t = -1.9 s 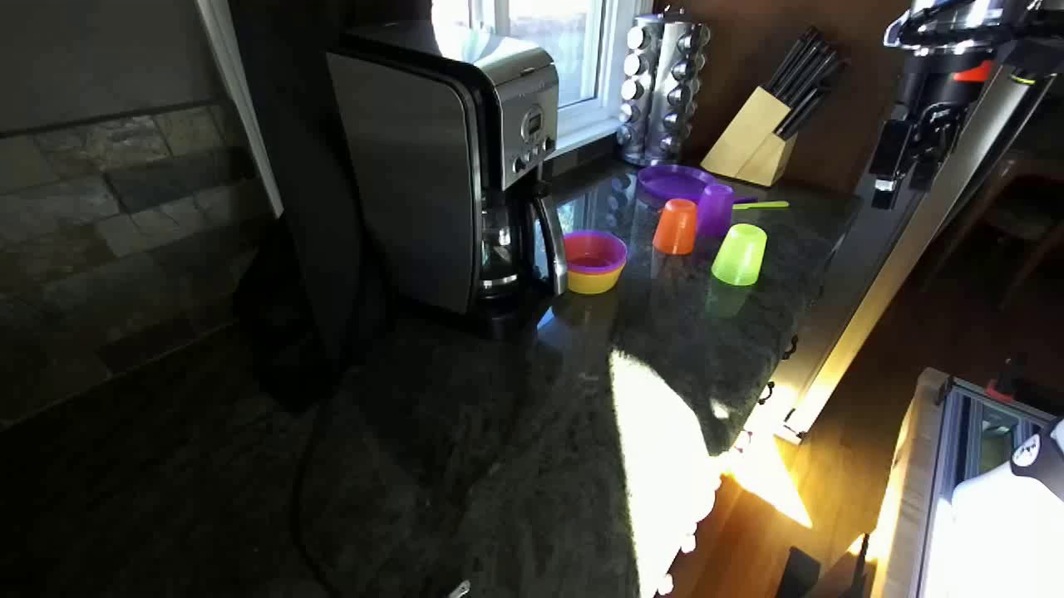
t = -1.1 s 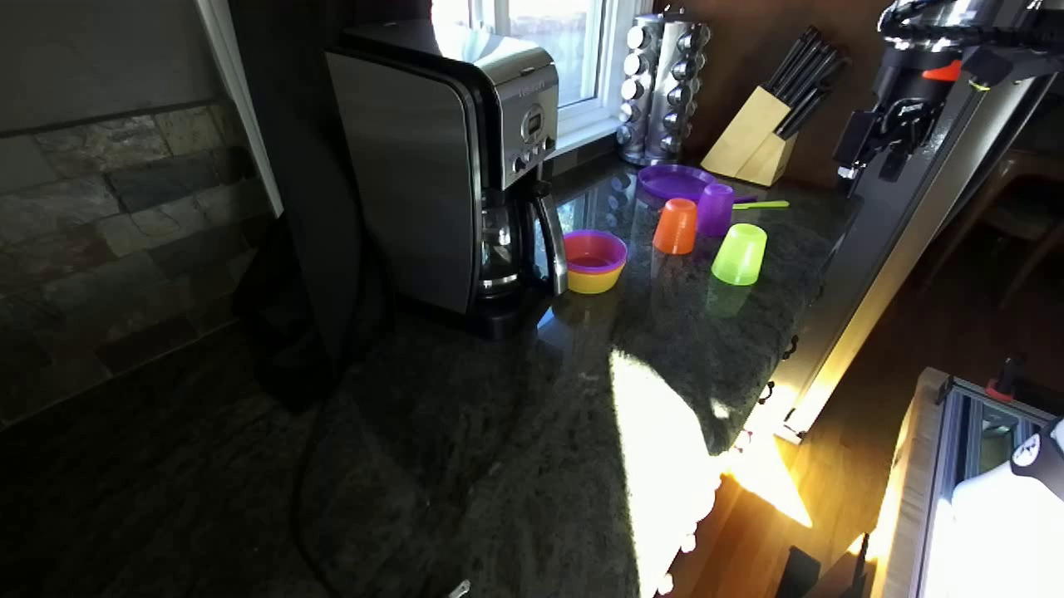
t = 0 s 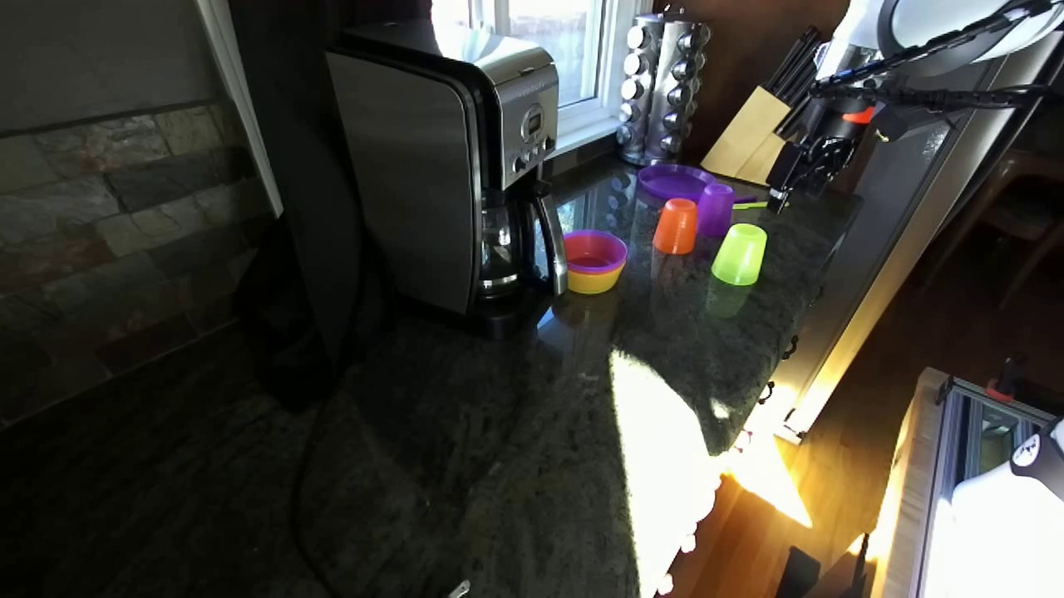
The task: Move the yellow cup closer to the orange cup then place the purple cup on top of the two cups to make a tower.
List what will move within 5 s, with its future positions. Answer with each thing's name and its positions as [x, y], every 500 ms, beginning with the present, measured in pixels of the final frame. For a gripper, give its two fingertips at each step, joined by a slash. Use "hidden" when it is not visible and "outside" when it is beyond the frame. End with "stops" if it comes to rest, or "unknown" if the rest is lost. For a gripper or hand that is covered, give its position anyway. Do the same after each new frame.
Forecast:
yellow-green plastic cup: [740, 256] [740, 256] [740, 256] [736, 256] [724, 256] [710, 256] [698, 256] stops
gripper: [810, 196]/[774, 211] [784, 206]/[749, 220] [760, 224]/[727, 238] [744, 238]/[718, 250] [732, 237]/[710, 248] [718, 235]/[694, 243] [706, 242]/[679, 248] [710, 232]/[667, 238] [739, 205]/[694, 212] [732, 185]/[689, 191] [710, 189]/[669, 195]

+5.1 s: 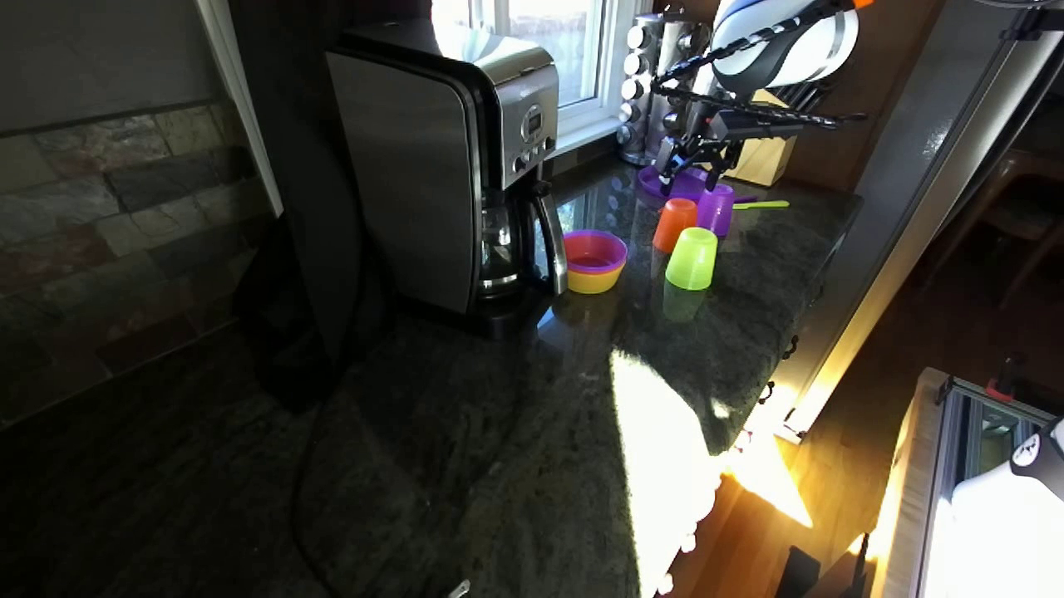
gripper: [706, 190]/[666, 195] [692, 200]/[653, 207] [687, 212]/[659, 220] [687, 214]/[661, 223] [690, 216]/[663, 226] [708, 208]/[670, 220] [748, 187]/[704, 193] [765, 181]/[720, 182] [755, 184]/[711, 184] [739, 192]/[702, 191] [729, 192]/[701, 191]

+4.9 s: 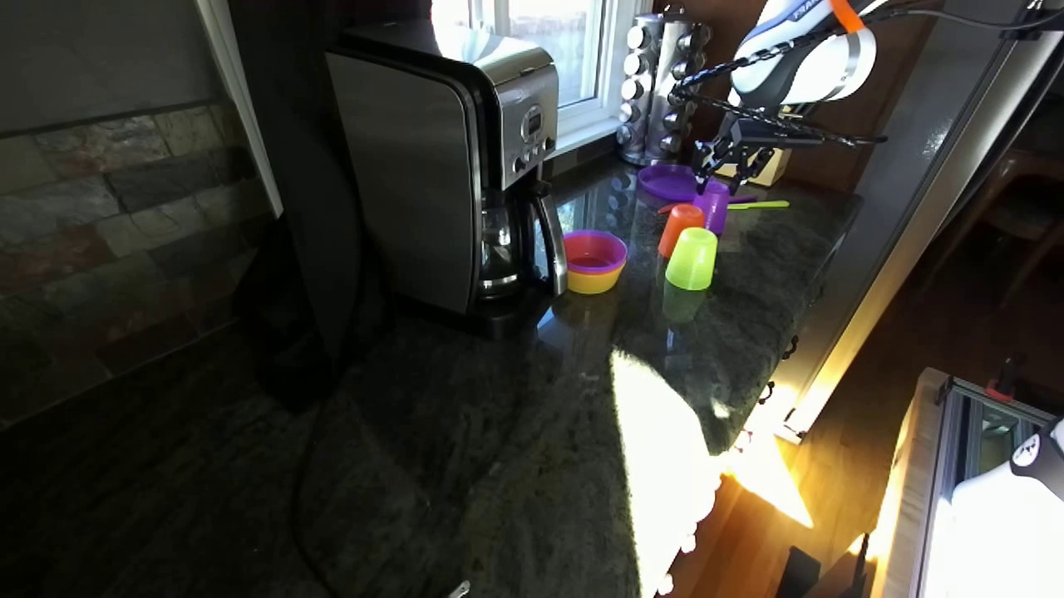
purple plastic cup: [710, 209] [710, 182] [710, 155] [706, 158] [701, 177] [699, 189] [697, 197] stops
gripper: [729, 193]/[701, 193] [735, 169]/[706, 171] [733, 130]/[708, 137] [725, 132]/[709, 142] [715, 150]/[705, 161] [714, 167]/[706, 179] [709, 173]/[701, 184] [706, 174]/[698, 186] [708, 171]/[698, 186] [714, 164]/[703, 181] [739, 127]/[731, 143]

